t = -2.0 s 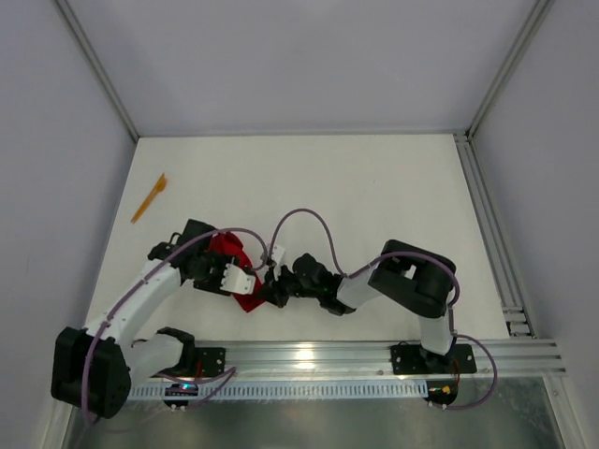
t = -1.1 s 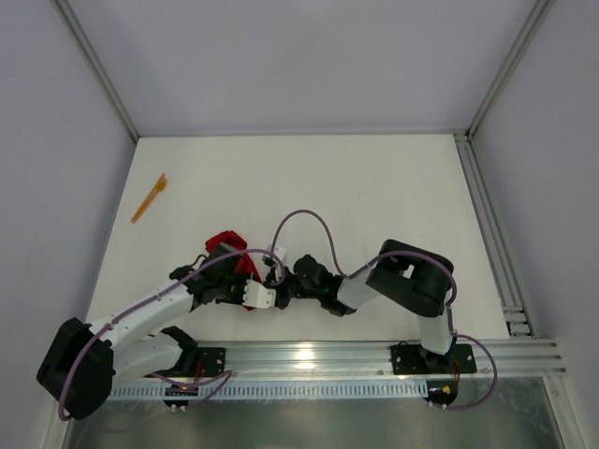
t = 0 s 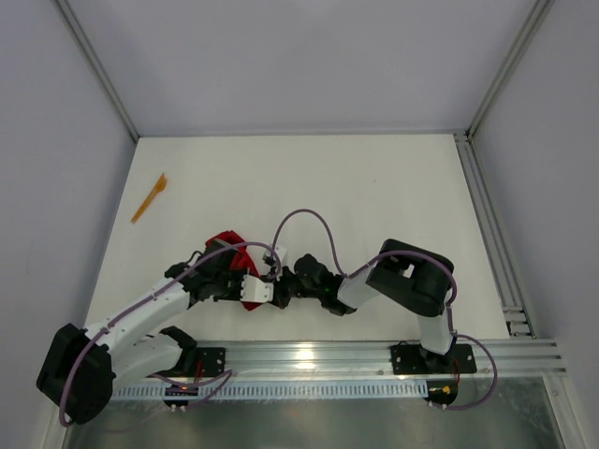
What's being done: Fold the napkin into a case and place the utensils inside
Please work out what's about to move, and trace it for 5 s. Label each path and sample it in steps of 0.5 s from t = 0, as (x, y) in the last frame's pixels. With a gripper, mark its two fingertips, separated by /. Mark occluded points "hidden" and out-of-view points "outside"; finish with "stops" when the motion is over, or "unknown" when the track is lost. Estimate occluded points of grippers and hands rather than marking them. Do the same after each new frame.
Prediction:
red cloth napkin: (238, 268) (238, 268) (238, 268) (237, 268) (237, 268) (239, 271) (241, 274) (252, 275) (264, 276) stops
robot's left gripper: (238, 284)/(237, 289) (238, 285)/(237, 289) (237, 286)/(237, 286) (236, 287)/(236, 287) (237, 282)/(237, 282) (239, 285)/(239, 285) (240, 278)/(240, 278) (247, 276)/(247, 276) (246, 281)/(246, 281) (235, 273)/(241, 291) (214, 240)/(231, 256)
robot's right gripper: (257, 296)/(257, 296) (258, 295)/(258, 295) (257, 294)/(257, 294) (257, 294)/(257, 294) (257, 294)/(257, 294) (258, 289)/(258, 289) (263, 303)/(263, 303) (252, 306)/(252, 306) (257, 320)/(261, 302) (281, 288)/(292, 275) (288, 271)/(302, 268)

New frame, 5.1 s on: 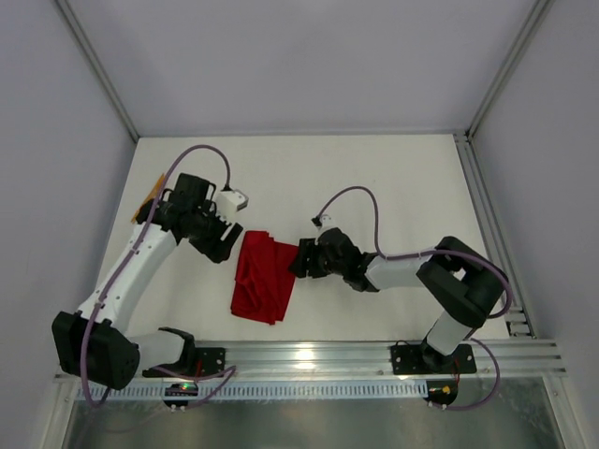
red cloth napkin: (264, 276) (264, 276) (257, 276) (252, 277) (253, 275) stops
robot's left gripper: (212, 243)/(229, 257) (233, 253)/(246, 259) (241, 260)/(241, 260) (243, 258)/(243, 258) (234, 249)/(242, 252) (235, 249)/(243, 252) (244, 245)/(244, 245) (250, 238)/(250, 238) (240, 236)/(242, 237) (223, 260)/(231, 266) (222, 254)/(228, 264)
robot's right gripper: (289, 268)/(304, 266) (288, 262)/(290, 262) (278, 255)/(278, 255) (248, 254)/(248, 254) (254, 259)/(256, 258) (253, 256)/(255, 256) (251, 257)/(257, 254) (247, 259)/(257, 254) (255, 255)/(257, 254) (254, 255)/(257, 253) (253, 259)/(262, 255)

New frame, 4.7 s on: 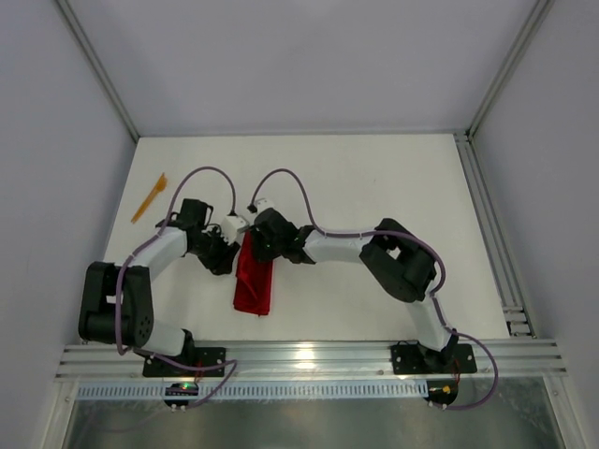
red cloth napkin: (255, 273) (257, 275) (260, 277) (260, 277) (268, 269) (278, 261) (276, 262) (275, 262) stops
robot's left gripper: (225, 264)/(232, 273) (241, 258)/(247, 265) (227, 246)/(238, 245) (235, 263)/(241, 259) (250, 269)/(251, 268) (267, 275)/(271, 273) (221, 229)/(227, 230) (227, 246)/(235, 249) (234, 246)/(235, 246) (232, 245)/(236, 246) (232, 228)/(241, 231)
robot's right gripper: (253, 255)/(259, 253) (252, 258)/(262, 255) (259, 261)/(270, 256) (255, 258)/(267, 253) (260, 251)/(262, 250) (260, 245)/(260, 245) (256, 252)/(256, 252) (253, 248)/(253, 248) (245, 238)/(245, 238) (243, 254)/(247, 251) (237, 262)/(245, 255)

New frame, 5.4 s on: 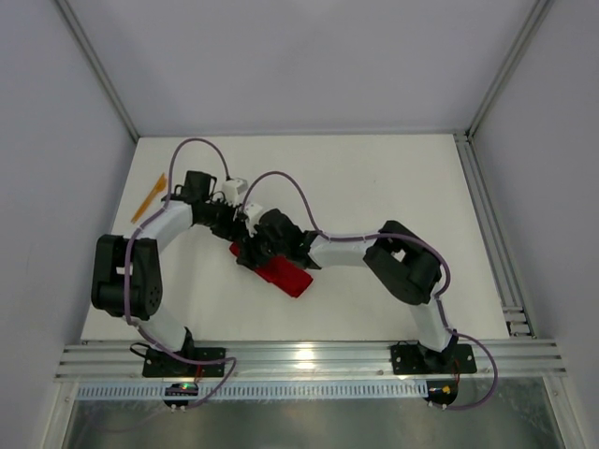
robot's left gripper: (241, 236)/(250, 240) (245, 245)/(245, 245) (239, 246)/(239, 246) (237, 250)/(237, 250) (239, 250)/(239, 250) (239, 251)/(239, 251) (240, 251)/(240, 251) (240, 252)/(240, 252) (240, 252)/(240, 252) (239, 232)/(246, 245) (264, 255)/(266, 282)
robot's right gripper: (238, 262)/(247, 254) (240, 265)/(249, 256) (268, 268)/(277, 258) (297, 280)/(302, 265) (286, 279)/(288, 261) (279, 287)/(278, 268) (278, 273)/(279, 260) (280, 277)/(280, 263) (282, 266)/(282, 266) (279, 267)/(279, 267) (277, 270)/(277, 270)

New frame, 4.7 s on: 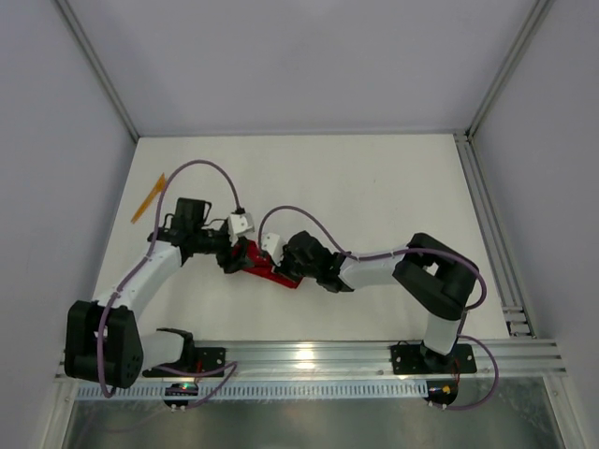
red cloth napkin: (263, 264) (262, 265) (259, 264) (256, 262) stops
robot's left gripper: (250, 244)/(255, 264) (263, 256)/(262, 284) (253, 250)/(253, 278) (253, 266)/(253, 276) (254, 268)/(254, 268) (256, 251)/(259, 268) (255, 249)/(259, 262) (250, 244)/(254, 260) (254, 258)/(254, 258) stops
robot's right gripper: (276, 266)/(276, 266) (275, 271)/(275, 271) (270, 269)/(270, 269) (266, 266)/(266, 266) (265, 266)/(266, 264) (262, 259)/(262, 259) (259, 256)/(259, 256) (258, 256)/(258, 256) (257, 261)/(263, 255) (273, 267)/(281, 258) (280, 249)/(281, 248)

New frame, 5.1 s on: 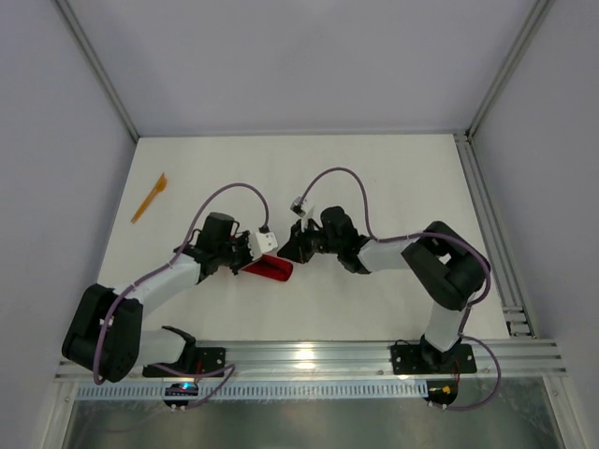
red cloth napkin: (255, 259) (252, 261) (251, 263) (251, 264) (253, 266) (253, 267) (253, 271) stops
robot's right gripper: (278, 254)/(278, 254) (269, 271)/(270, 269) (263, 272)/(270, 264) (265, 276)/(273, 266) (267, 268)/(274, 256) (262, 272)/(271, 259) (259, 269)/(269, 256) (267, 279)/(278, 266) (261, 276)/(272, 263) (262, 271)/(265, 268) (265, 269)/(267, 267)

